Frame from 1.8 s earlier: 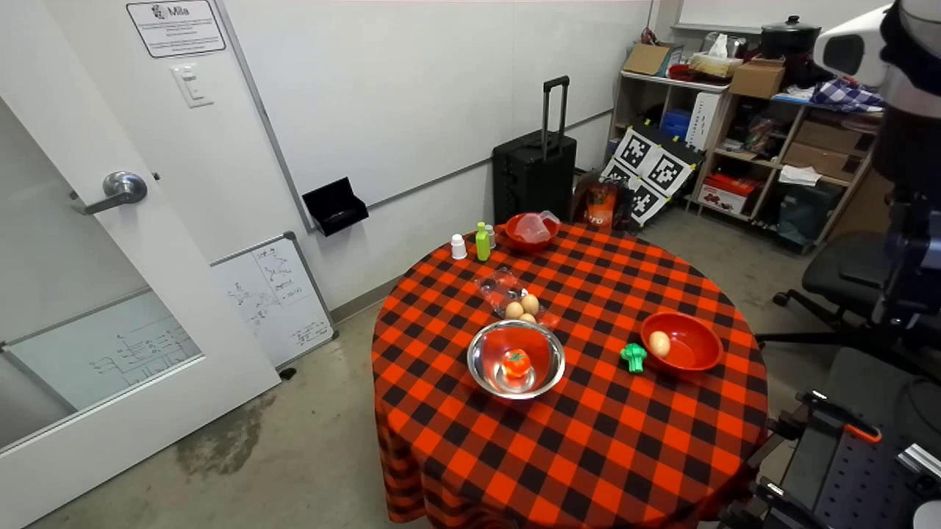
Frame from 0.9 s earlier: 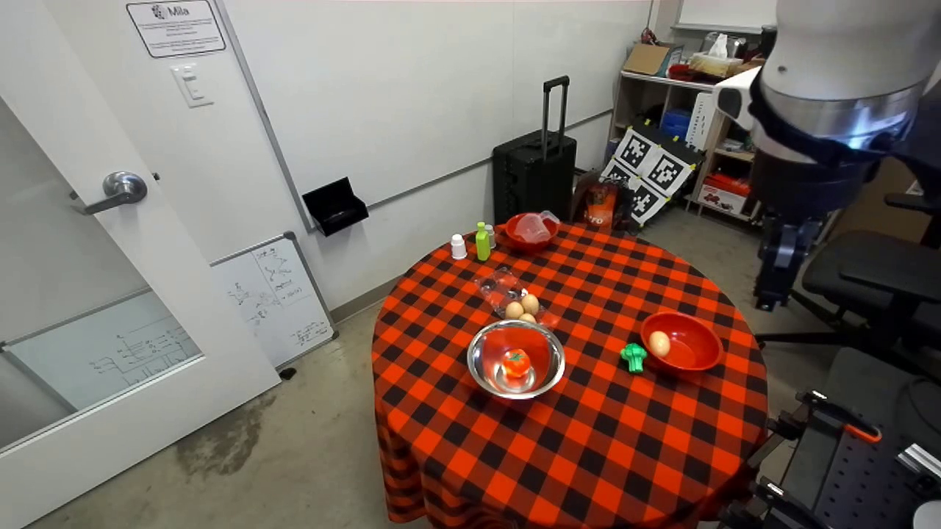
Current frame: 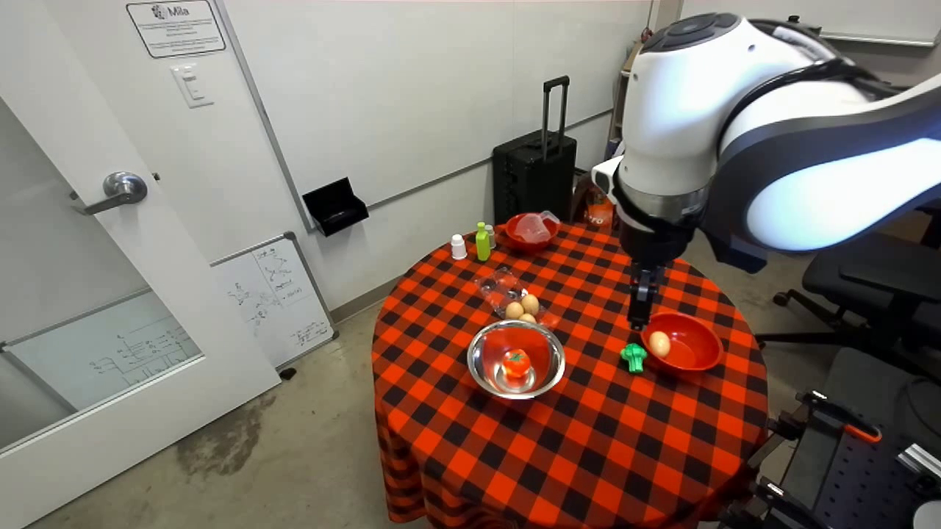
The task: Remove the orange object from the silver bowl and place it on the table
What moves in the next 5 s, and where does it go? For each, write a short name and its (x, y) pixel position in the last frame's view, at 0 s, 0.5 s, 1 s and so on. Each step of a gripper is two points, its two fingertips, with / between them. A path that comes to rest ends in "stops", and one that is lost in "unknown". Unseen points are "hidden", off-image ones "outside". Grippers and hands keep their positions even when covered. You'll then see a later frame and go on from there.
gripper: (642, 278)/(634, 324) (598, 289)/(590, 331) (571, 293)/(562, 332) (552, 295)/(543, 331) (541, 303)/(533, 338) (542, 310)/(533, 345) (534, 326)/(523, 359) (529, 328)/(518, 361) (521, 328)/(510, 362) (522, 338)/(511, 370) (522, 342)/(511, 374)

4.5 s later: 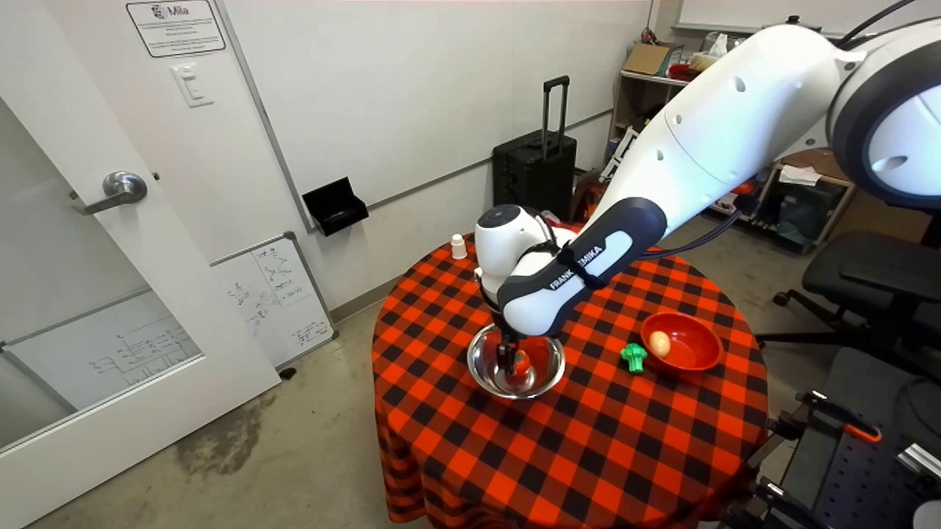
orange toy tomato: (516, 363) (516, 363) (516, 363) (515, 363) (511, 356) (513, 341) (547, 358) (581, 375) (605, 392) (600, 409) (596, 418)
gripper: (522, 338)/(512, 371) (522, 342)/(512, 374) (523, 346)/(512, 377) (522, 356)/(515, 378) (517, 351)/(510, 372) (513, 328)/(505, 349) (549, 338)/(539, 361) (597, 356)/(584, 380) (614, 387)/(601, 411) (611, 410)/(599, 432) (603, 404)/(587, 428)

